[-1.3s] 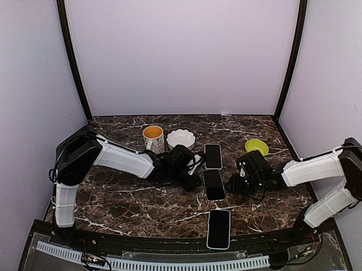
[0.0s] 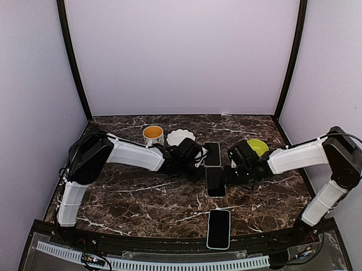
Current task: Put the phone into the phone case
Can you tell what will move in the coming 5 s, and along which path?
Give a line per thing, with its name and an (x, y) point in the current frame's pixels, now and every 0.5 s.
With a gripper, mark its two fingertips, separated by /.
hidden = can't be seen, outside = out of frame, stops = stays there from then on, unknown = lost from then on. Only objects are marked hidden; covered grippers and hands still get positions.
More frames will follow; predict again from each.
phone in light blue case: (218, 229) (218, 229) (218, 229) (218, 224) (217, 220) stops
robot's left gripper: (198, 171)/(203, 175) (196, 204)/(203, 218) (200, 222)/(204, 234) (201, 217)/(205, 225) (200, 202)/(205, 209) (201, 204)/(206, 211) (200, 205)/(206, 213) (199, 207)/(205, 215) (173, 172)/(184, 182) (101, 133)/(123, 133) (84, 149)/(104, 145)
robot's right gripper: (221, 178)/(227, 179) (227, 205)/(240, 205) (226, 228)/(234, 228) (225, 220)/(228, 220) (225, 213)/(229, 214) (226, 208)/(230, 208) (223, 207)/(229, 207) (224, 205)/(230, 205) (235, 167)/(250, 167) (266, 137)/(283, 142) (269, 140)/(286, 143)

